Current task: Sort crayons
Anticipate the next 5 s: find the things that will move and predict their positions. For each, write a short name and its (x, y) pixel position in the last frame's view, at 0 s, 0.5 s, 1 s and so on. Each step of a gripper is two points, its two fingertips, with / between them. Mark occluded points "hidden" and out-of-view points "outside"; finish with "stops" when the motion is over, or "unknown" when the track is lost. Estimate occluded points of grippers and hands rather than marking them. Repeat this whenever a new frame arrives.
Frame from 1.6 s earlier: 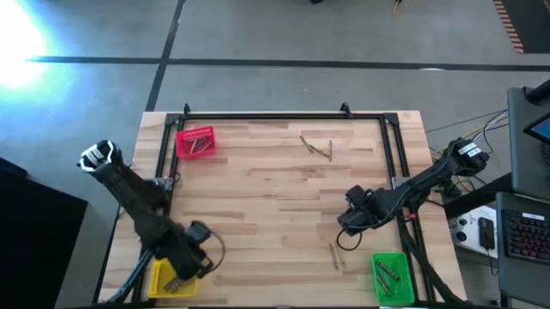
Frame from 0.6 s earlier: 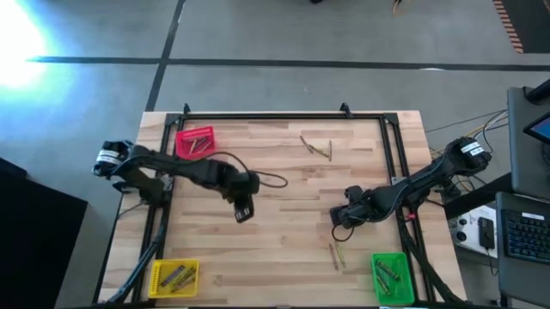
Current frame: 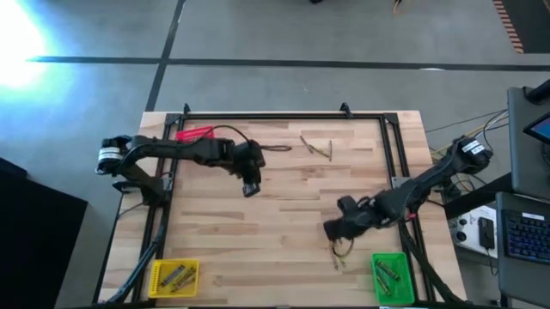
yellow-wrapped crayon: (339, 254) (339, 254) (339, 254) (339, 254) (339, 254) hidden hidden hidden (282, 207) (272, 188) (267, 181)
robot's left gripper: (258, 177)/(259, 181) (258, 177)/(259, 181) (262, 178)/(263, 182) (261, 181)/(262, 185) (256, 183)/(257, 187) (253, 185)/(255, 189) (251, 189)/(253, 193) (259, 187)/(260, 191) (264, 180)/(263, 186) (264, 185)/(262, 193) (271, 182)/(270, 190)
robot's right gripper: (336, 230)/(336, 230) (379, 272)/(379, 271) (388, 277)/(397, 275) (361, 245)/(372, 243) (337, 242)/(345, 239) (338, 250)/(343, 249) (339, 253)/(344, 251) (331, 232)/(331, 232) (288, 207)/(288, 207) (272, 185)/(272, 185) (266, 174)/(266, 174)

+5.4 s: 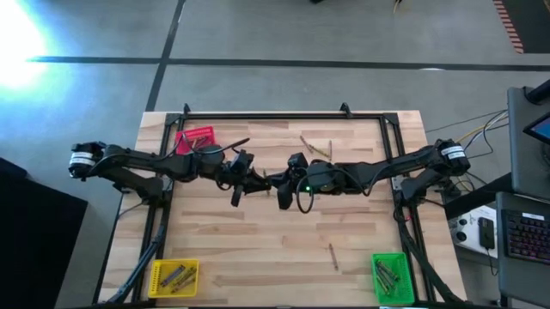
yellow-wrapped crayon: (266, 183) (247, 173) hidden (197, 142) stops
yellow-green crayon: (320, 151) (320, 151) (320, 151) (320, 151) hidden (321, 151) (328, 153) (331, 154) (329, 155) (321, 158) (315, 160)
robot's left gripper: (271, 188)/(271, 188) (250, 175)/(250, 175) (213, 131)/(214, 130) (203, 131)/(208, 131) (219, 127)/(224, 131) (223, 122)/(227, 126) (224, 127)/(229, 131) (228, 129)/(233, 132) (229, 127)/(234, 130) (233, 121)/(237, 124) (232, 118)/(235, 123)
robot's right gripper: (266, 176)/(266, 176) (274, 170)/(276, 168) (277, 167)/(280, 165) (279, 160)/(282, 159) (307, 146)/(310, 146) (318, 148)/(321, 148) (329, 145)/(332, 144) (334, 145)/(337, 145) (341, 149)/(344, 149) (338, 151)/(338, 151) (300, 134)/(300, 134)

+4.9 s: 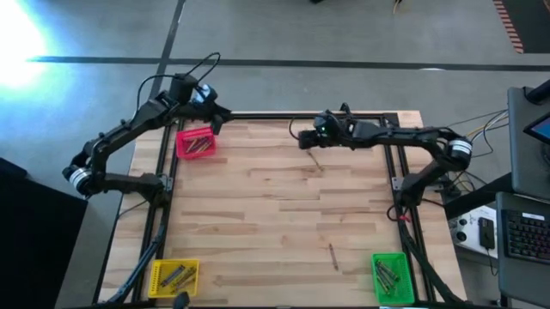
dark crayon: hidden hidden (238, 161) (234, 170) (213, 198) (192, 226) (178, 268) (174, 275) stops
red crayon: (304, 144) (300, 147) (295, 149) (293, 150) (293, 150) (293, 150) (293, 150) (293, 150) hidden hidden hidden
yellow-green crayon: (315, 160) hidden hidden hidden hidden hidden hidden hidden (306, 167) stops
robot's left gripper: (231, 113)/(234, 117) (243, 139)/(242, 144) (248, 162)/(245, 169) (241, 167)/(240, 167) (242, 180)/(242, 180) (194, 227)/(194, 227) (174, 272)/(174, 272) (176, 269)/(177, 273) (186, 257)/(185, 264) (193, 235)/(193, 243) (196, 212)/(197, 220)
robot's right gripper: (310, 136)/(310, 136) (268, 143)/(268, 143) (240, 156)/(240, 156) (239, 163)/(239, 163) (250, 166)/(253, 162) (282, 171)/(290, 164) (287, 170)/(296, 163) (294, 168)/(305, 162) (294, 155)/(303, 151) (292, 155)/(295, 153) (281, 161)/(281, 161)

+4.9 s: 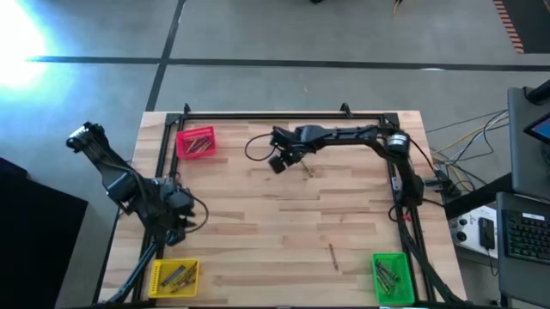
red crayon: hidden (241, 160) (230, 167) (232, 168) (233, 168) (234, 162) (223, 141) hidden hidden (202, 145) (202, 145)
robot's left gripper: (195, 217)/(196, 225) (208, 186)/(211, 192) (220, 167)/(224, 174) (226, 161)/(230, 169) (230, 161)/(231, 163) (234, 160)/(234, 161) (223, 135)/(224, 135) (214, 133)/(214, 133) (204, 132)/(204, 132) (204, 130)/(208, 132) (212, 111)/(218, 113)
robot's right gripper: (288, 158)/(288, 158) (249, 165)/(249, 165) (238, 172)/(238, 172) (237, 173)/(237, 173) (237, 172)/(237, 172) (239, 170)/(241, 166) (258, 159)/(266, 152) (263, 157)/(271, 151) (266, 156)/(274, 150) (279, 154)/(288, 149) (292, 166)/(300, 162)

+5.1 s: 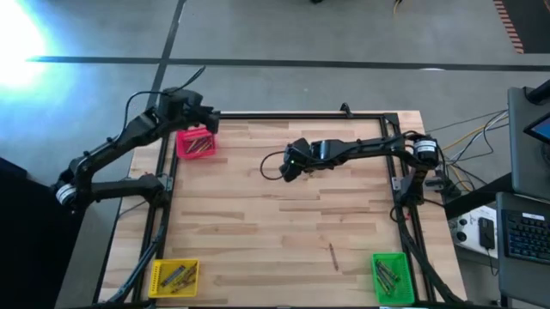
yellow-green crayon: (306, 167) (306, 167) (302, 170) hidden hidden hidden hidden (398, 273) stops
robot's left gripper: (213, 109)/(219, 112) (223, 136)/(228, 140) (228, 147)/(233, 151) (234, 149)/(239, 153) (248, 156)/(253, 160) (260, 150)/(263, 155) (255, 147)/(259, 153) (253, 145)/(257, 151) (243, 145)/(247, 151) stops
robot's right gripper: (293, 165)/(301, 161) (299, 167)/(308, 163) (304, 170)/(306, 169) (316, 193)/(316, 193) (364, 244)/(364, 244) (389, 271)/(389, 271) (388, 273)/(396, 269) (350, 247)/(356, 245) (331, 252)/(337, 249) (329, 258)/(334, 255) (326, 251)/(326, 251)

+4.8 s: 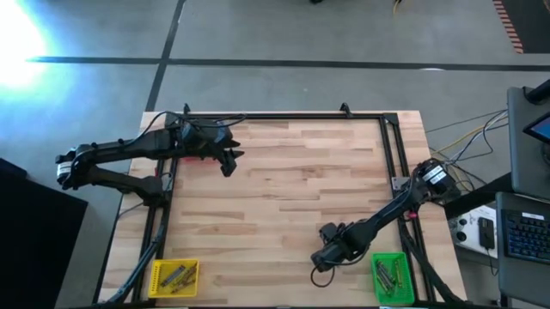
brownish crayon: hidden hidden hidden (258, 178) (254, 173) (252, 174) (252, 174) (207, 209) hidden (178, 270) hidden
robot's left gripper: (240, 145)/(244, 152) (248, 156)/(249, 162) (254, 172)/(252, 179) (254, 174)/(251, 183) (255, 175)/(252, 181) (258, 180)/(256, 183) (257, 182)/(257, 182) (210, 215)/(210, 215) (171, 266)/(171, 266) (170, 278)/(170, 282) (196, 282)/(196, 288)
robot's right gripper: (332, 253)/(332, 253) (304, 224)/(304, 224) (268, 194)/(268, 194) (258, 176)/(258, 176) (255, 170)/(255, 170) (252, 170)/(252, 170) (252, 169)/(253, 167) (296, 164)/(302, 159) (312, 176)/(316, 171) (313, 187)/(319, 181) (315, 201)/(318, 195)

